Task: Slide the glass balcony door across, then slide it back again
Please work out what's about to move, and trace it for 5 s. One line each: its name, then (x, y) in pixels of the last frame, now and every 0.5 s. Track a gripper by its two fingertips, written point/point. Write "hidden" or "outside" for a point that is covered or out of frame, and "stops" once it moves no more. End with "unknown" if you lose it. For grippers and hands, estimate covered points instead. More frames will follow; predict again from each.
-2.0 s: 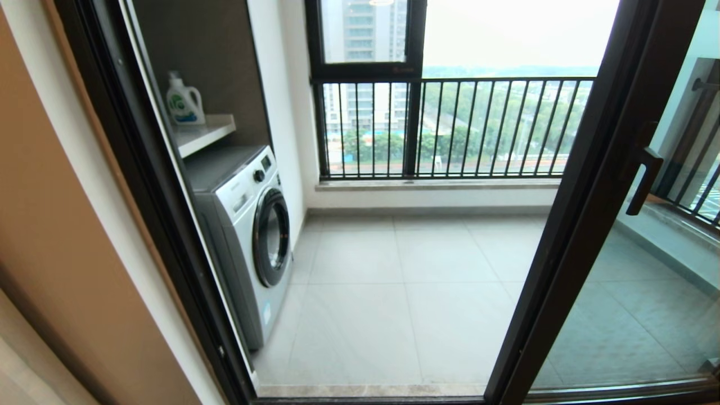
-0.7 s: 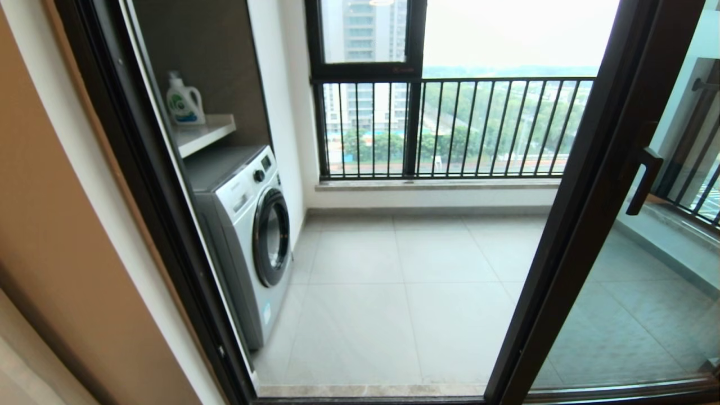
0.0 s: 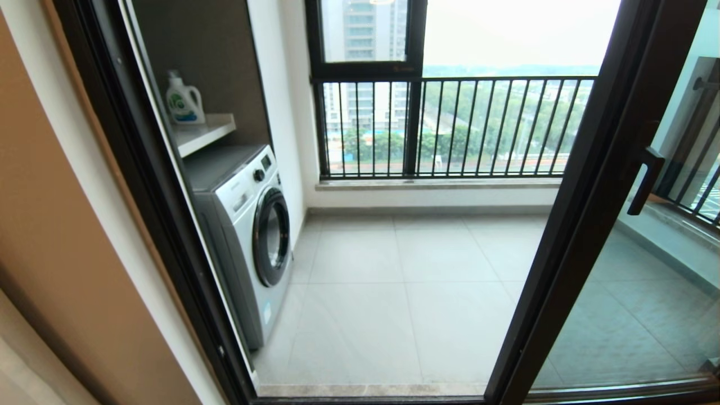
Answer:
dark-framed sliding glass door: (646, 216) (646, 216) (646, 216) (646, 216) (646, 216) (646, 216) (644, 216) (638, 215) (627, 214) (617, 212) (602, 210)
robot's right gripper: outside outside outside (670, 159)/(671, 159) (649, 156)/(650, 156) (629, 155)/(630, 155) (615, 155)/(616, 155) (597, 156)/(598, 157) (574, 153)/(575, 153) (539, 152)/(540, 152) (500, 156)/(501, 156)

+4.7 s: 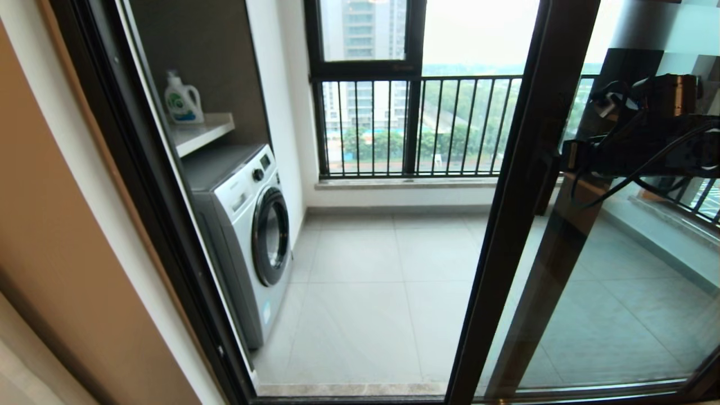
dark-framed sliding glass door: (612, 211) (594, 208) (576, 204) (566, 202) (558, 201) (555, 200) (553, 200) (546, 199) (537, 198) (532, 197) (531, 197)
robot's right gripper: (524, 153)/(525, 153) (480, 157)/(481, 157) (442, 158)/(444, 158) (411, 163)/(412, 163) (407, 163)/(408, 163) (395, 160)/(397, 160) (384, 163)/(385, 163) (371, 161)/(373, 161) (362, 160)/(364, 160) (397, 167)/(398, 167) (560, 134)/(562, 134)

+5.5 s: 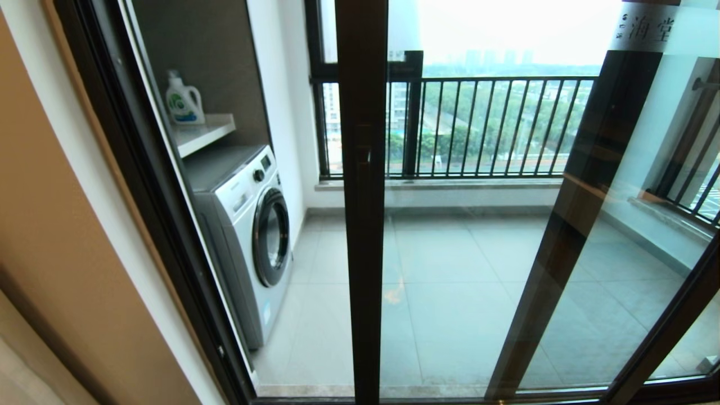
robot's left gripper: outside outside outside outside outside outside (45, 289)/(48, 290) (206, 188)/(207, 188) (307, 176)/(309, 177) (363, 164)/(365, 165) (412, 162)/(414, 162)

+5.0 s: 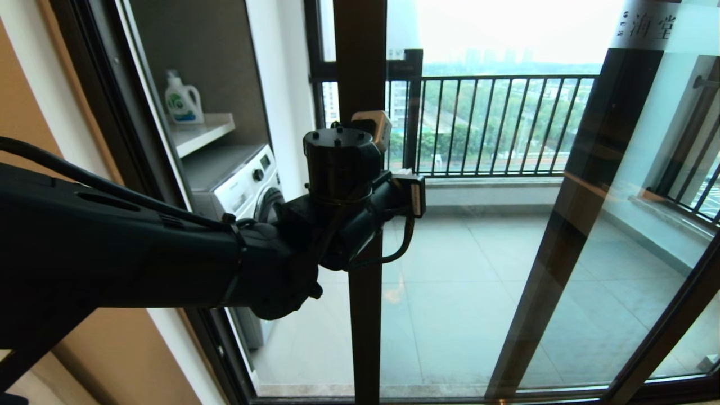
dark-framed sliding glass door: (531, 197) (531, 197) (531, 197) (530, 197) (528, 197) (523, 196) (508, 195) (483, 193) (456, 190) (430, 189) (418, 189)
robot's left gripper: (412, 162)/(414, 162) (415, 174)/(416, 174) (409, 173)/(411, 173) (385, 168)/(387, 168) (371, 164)/(372, 164) (356, 165)/(358, 165) (333, 168)/(335, 168) (294, 169)/(295, 169) (270, 177)/(272, 177) (247, 174)/(249, 173) (222, 172)/(224, 172)

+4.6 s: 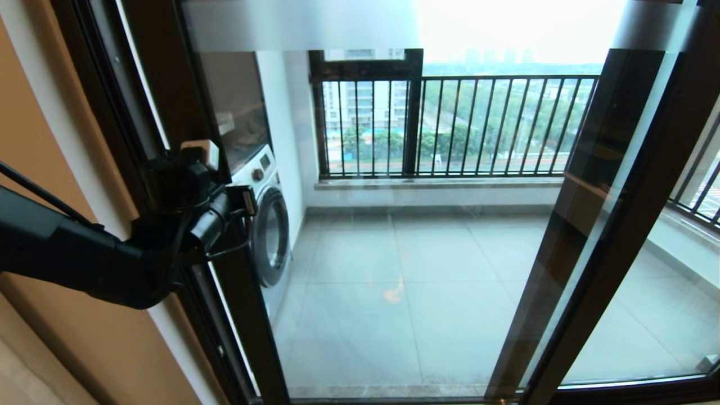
dark-framed sliding glass door: (425, 189) (416, 189) (406, 189) (404, 189) (403, 189) (399, 189) (389, 189) stops
robot's left gripper: (241, 176)/(243, 176) (219, 173)/(221, 173) (202, 169)/(204, 169) (185, 167)/(187, 167) (178, 167)/(180, 167) (169, 170)/(171, 170) (159, 172)/(161, 171) (154, 173)/(156, 173) (157, 169)/(159, 169) (160, 174)/(162, 174) (130, 186)/(131, 186)

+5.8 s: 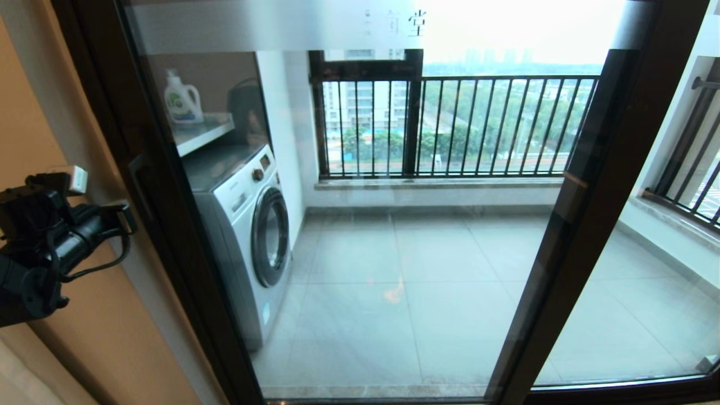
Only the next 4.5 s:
robot's left gripper: (129, 192)/(131, 192) (154, 195)/(156, 195) (176, 188)/(177, 188) (184, 177)/(186, 177) (184, 160)/(186, 160) (183, 187)/(184, 187) (127, 180)/(129, 180) (96, 126)/(98, 126) (162, 115)/(164, 115) (188, 152)/(190, 152)

